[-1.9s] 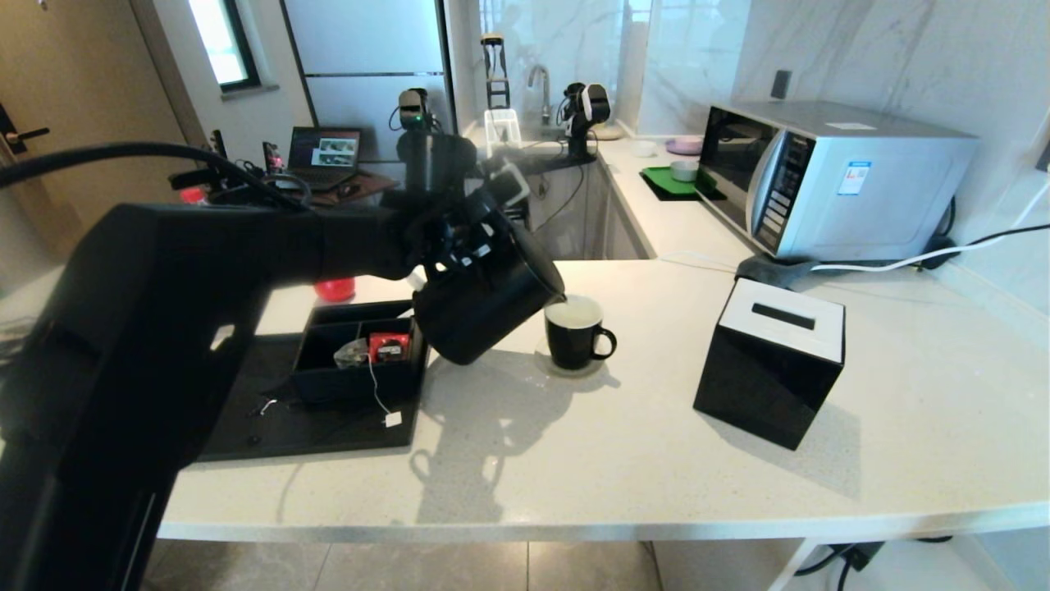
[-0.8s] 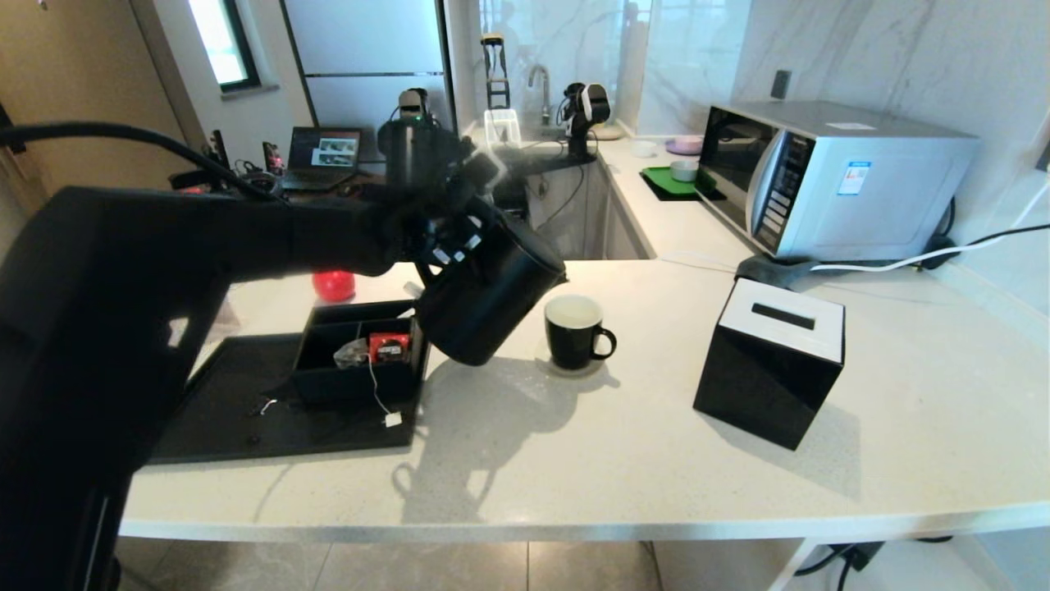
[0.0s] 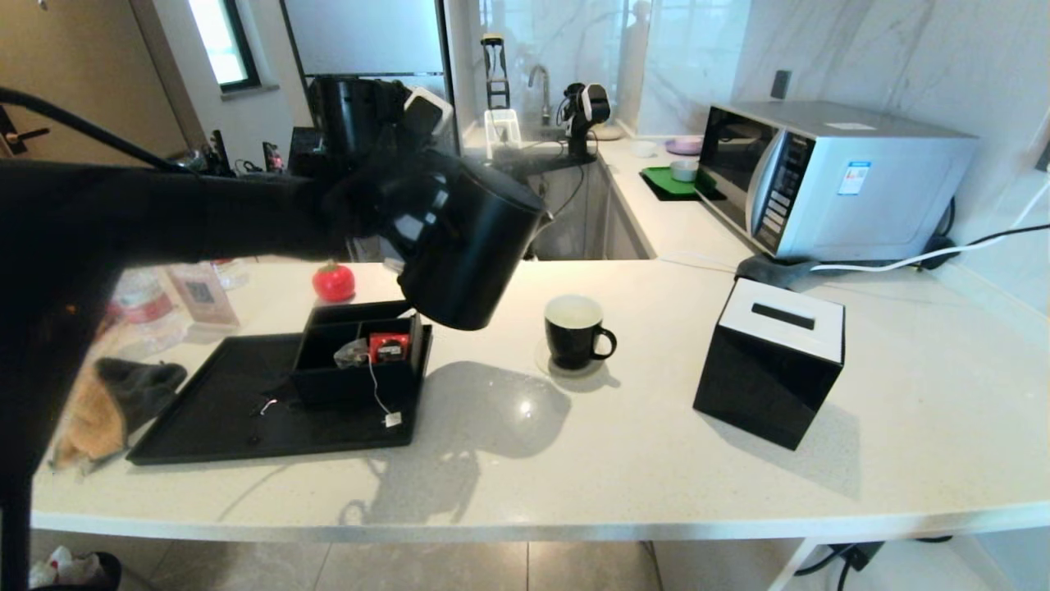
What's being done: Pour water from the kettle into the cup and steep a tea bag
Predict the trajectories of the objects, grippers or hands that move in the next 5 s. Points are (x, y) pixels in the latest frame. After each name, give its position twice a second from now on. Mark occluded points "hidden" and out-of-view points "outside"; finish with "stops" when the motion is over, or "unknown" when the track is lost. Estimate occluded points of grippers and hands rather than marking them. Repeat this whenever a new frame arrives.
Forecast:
black kettle: (464, 240) (360, 260) (256, 280) (157, 307) (117, 342) (126, 342) (157, 343) (192, 352) (205, 352) (208, 346) (211, 344)
robot's left gripper: (405, 163) (309, 143) (153, 180) (1, 242) outside outside (19, 306) (76, 325) (96, 332) (104, 330) (110, 332)

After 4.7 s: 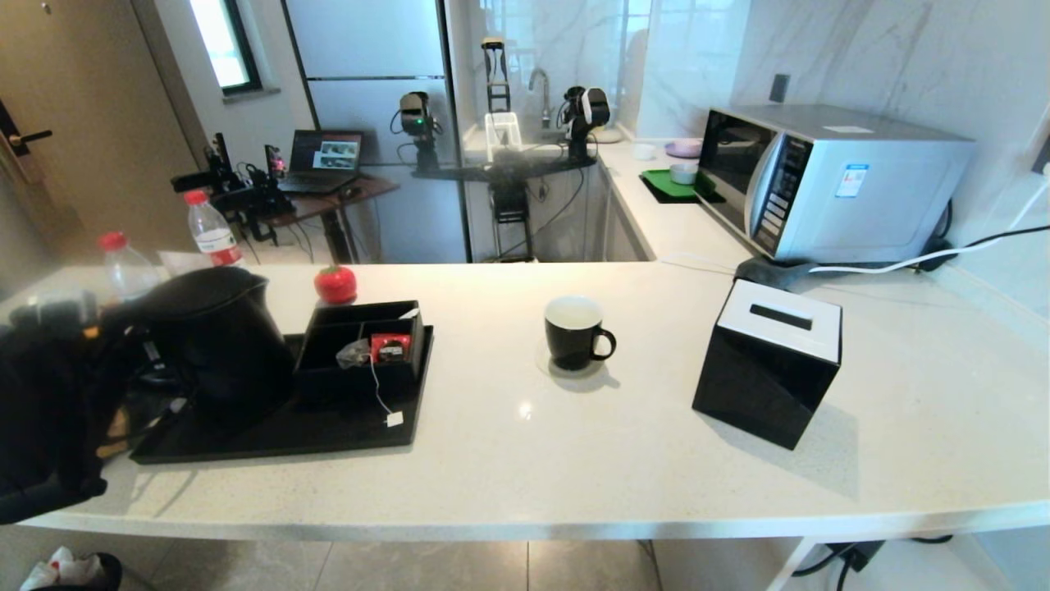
robot's left gripper: (106, 331) (114, 335) (114, 334) (108, 332) (101, 355) (80, 395) (71, 416) (163, 385) (230, 324) (261, 333) (299, 334)

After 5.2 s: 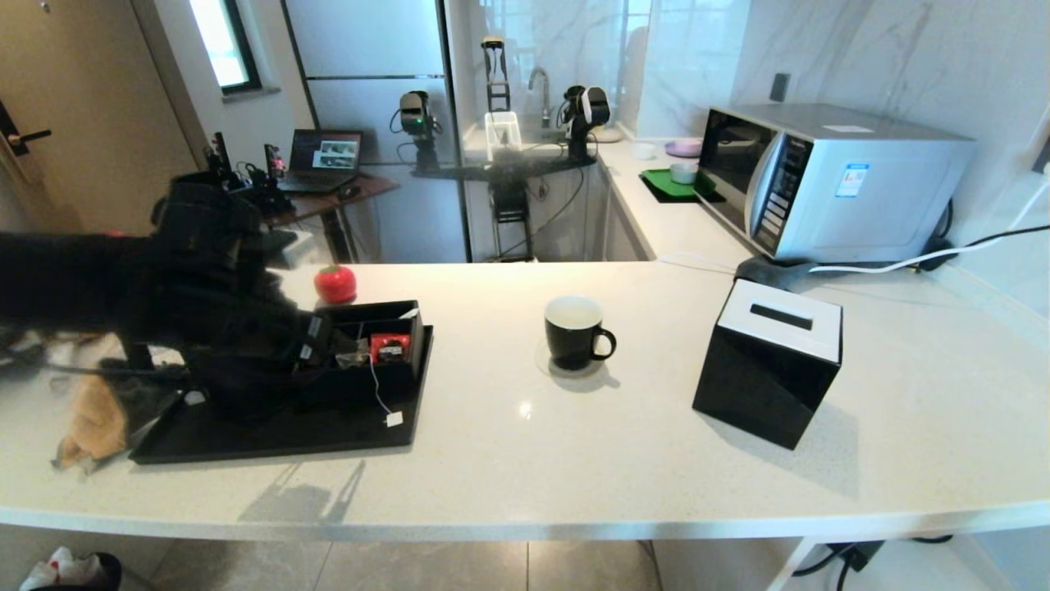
tea bag with string and tag: (351, 353) (351, 353) (351, 353) (351, 353) (351, 352) (351, 350) (351, 348) (344, 351) (341, 362) (343, 365) (340, 378)
robot's left gripper: (311, 333) (332, 332) (340, 334) (347, 336) (349, 338) (348, 337) (345, 328) (335, 332) (339, 342) (340, 348) (341, 354)

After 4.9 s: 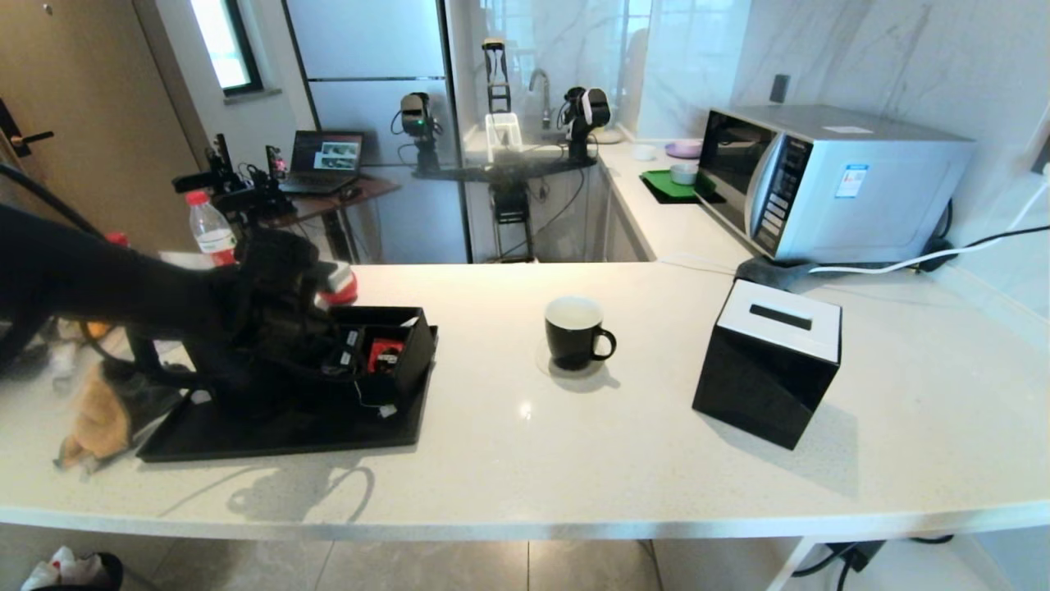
tea bag with string and tag: (343, 366) (331, 405) (325, 422) stops
robot's left gripper: (340, 351) (341, 352) (338, 343) (330, 322) (304, 338) (280, 397) (285, 407) (296, 410) (305, 409) (312, 411) (315, 412)

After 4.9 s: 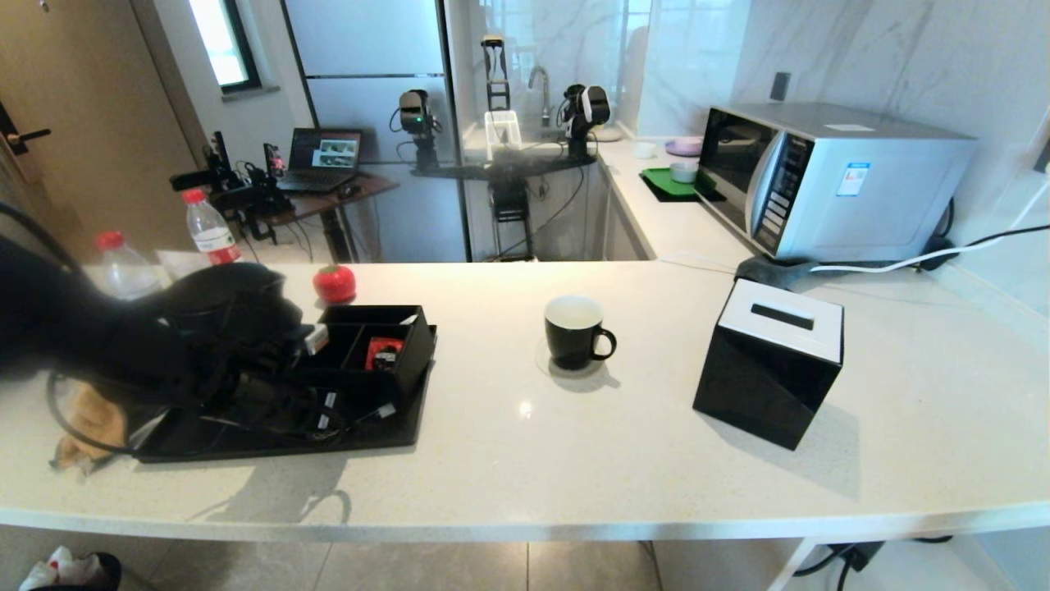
tea bag with string and tag: (325, 422) (328, 417) (320, 399) (306, 350) (304, 272) (359, 222) (423, 193) (472, 188) (509, 183) (511, 178) (514, 171)
robot's left gripper: (315, 411) (314, 409) (303, 389) (286, 344) (282, 268) (339, 215) (411, 188) (466, 170) (491, 180) (492, 175) (493, 168)

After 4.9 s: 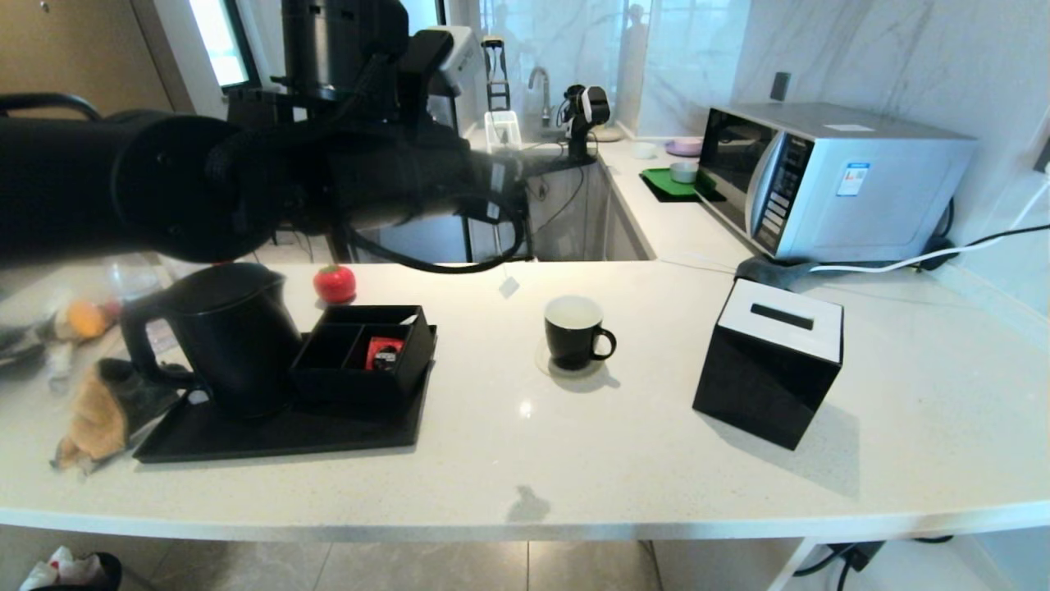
robot's left gripper: (492, 169) (495, 168) (502, 172) (516, 176) (519, 174) (517, 169) (514, 160) (507, 147) (503, 144) (515, 169) (516, 168)
robot's right gripper: outside outside (883, 256) (738, 251) (617, 266) (561, 268) (536, 256) (528, 264) (518, 279) stops

